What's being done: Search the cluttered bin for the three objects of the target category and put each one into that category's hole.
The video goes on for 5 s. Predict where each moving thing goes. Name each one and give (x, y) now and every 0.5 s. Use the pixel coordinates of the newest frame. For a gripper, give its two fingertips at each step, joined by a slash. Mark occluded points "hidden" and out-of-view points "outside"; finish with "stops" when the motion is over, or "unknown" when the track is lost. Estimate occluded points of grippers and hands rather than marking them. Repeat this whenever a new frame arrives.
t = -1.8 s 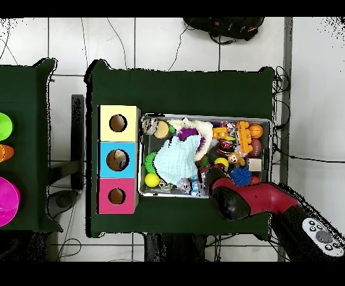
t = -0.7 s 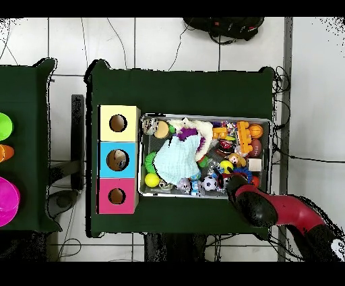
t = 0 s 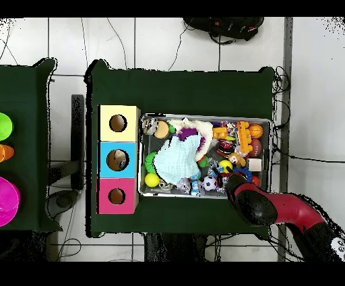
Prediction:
gripper: (219, 168)/(228, 167) (215, 166)/(225, 164) (211, 164)/(221, 162) (211, 164)/(220, 162) (209, 164)/(218, 162) (206, 156)/(215, 155) (209, 155)/(218, 154) (212, 155)/(219, 155) (215, 155)/(215, 155) (214, 154)/(214, 154) (210, 155)/(219, 154)

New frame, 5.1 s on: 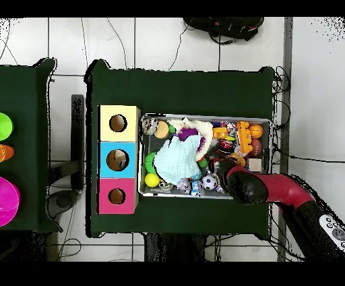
gripper: (210, 156)/(220, 154) (216, 160)/(226, 159) (214, 162)/(224, 161) (207, 163)/(216, 161) (200, 162)/(209, 160) (199, 163)/(208, 161) (202, 161)/(206, 161) (204, 161)/(207, 160) (209, 166)/(211, 166) (215, 174)/(215, 174) (219, 172)/(219, 172)

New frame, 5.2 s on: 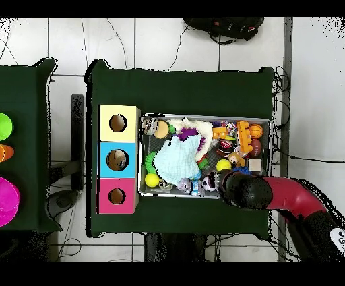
gripper: (218, 174)/(218, 174) (212, 176)/(212, 176) (209, 176)/(209, 176) (219, 177)/(219, 177) (222, 178)/(222, 178) (209, 176)/(209, 176) (201, 177)/(210, 176) (198, 178)/(207, 178) (198, 182)/(208, 183) (202, 178)/(213, 179) (204, 176)/(214, 176)

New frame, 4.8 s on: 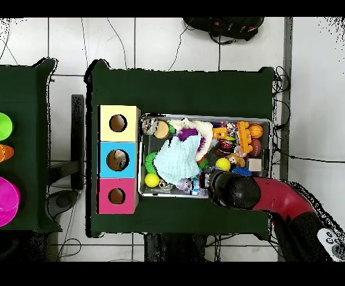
gripper: (204, 176)/(215, 176) (200, 175)/(211, 175) (197, 179)/(207, 179) (200, 189)/(209, 189) (197, 194)/(207, 194) (198, 195)/(206, 194) (201, 195)/(201, 195) (201, 195)/(201, 195) (199, 195)/(199, 195) (198, 202)/(198, 202) (201, 208)/(201, 208)

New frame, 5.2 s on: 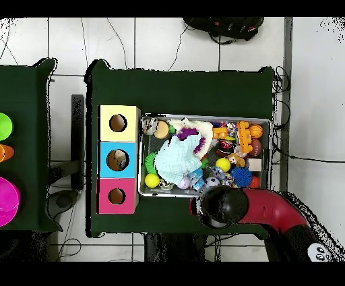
gripper: (203, 207)/(203, 207) (207, 184)/(207, 184) (195, 172)/(205, 173) (193, 173)/(203, 174) (197, 175)/(206, 176) (199, 184)/(209, 185) (202, 187)/(212, 188) (201, 189)/(211, 190) (196, 190)/(207, 191) (192, 191)/(202, 191) (193, 190)/(203, 191)

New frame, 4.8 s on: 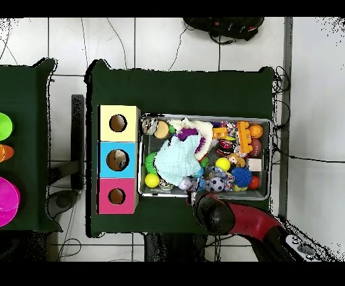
gripper: (193, 191)/(203, 191) (195, 190)/(204, 190) (201, 190)/(211, 191) (204, 194)/(215, 197) (207, 190)/(218, 192) (198, 184)/(208, 186) (185, 202)/(193, 210) (194, 218)/(198, 228) (197, 228)/(201, 240) (210, 207)/(217, 218) (204, 194)/(215, 198)

